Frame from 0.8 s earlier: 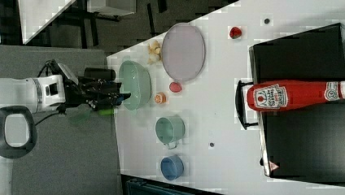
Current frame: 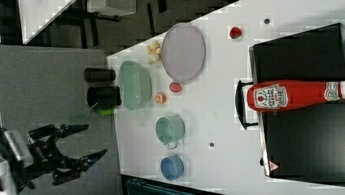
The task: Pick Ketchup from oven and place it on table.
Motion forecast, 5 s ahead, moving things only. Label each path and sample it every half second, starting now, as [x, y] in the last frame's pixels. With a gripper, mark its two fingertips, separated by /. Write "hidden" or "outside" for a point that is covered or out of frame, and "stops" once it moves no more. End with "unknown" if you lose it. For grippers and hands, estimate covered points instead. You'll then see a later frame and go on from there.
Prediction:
red ketchup bottle: [295, 95] [295, 95] [296, 94] [296, 92] [297, 90] [297, 85] [293, 80] [232, 79] [171, 78] [131, 80] [176, 95]
black robot gripper: [89, 127]/[107, 151] [172, 110]/[188, 143] [220, 100]/[233, 134] [239, 94]/[251, 126] [258, 89]/[268, 117] [264, 85]/[274, 113] [260, 80]/[272, 110] [210, 83]/[223, 108] [161, 86]/[174, 105] [130, 90]/[143, 105] [171, 103]/[184, 117]

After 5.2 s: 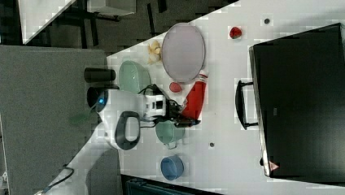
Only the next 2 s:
red ketchup bottle: [195, 100] [202, 103] [208, 105] [212, 106] [212, 106]
black robot gripper: [188, 108]/[201, 122] [180, 103]/[193, 118] [173, 99]/[185, 115] [138, 86]/[152, 106] [102, 75]/[119, 99]

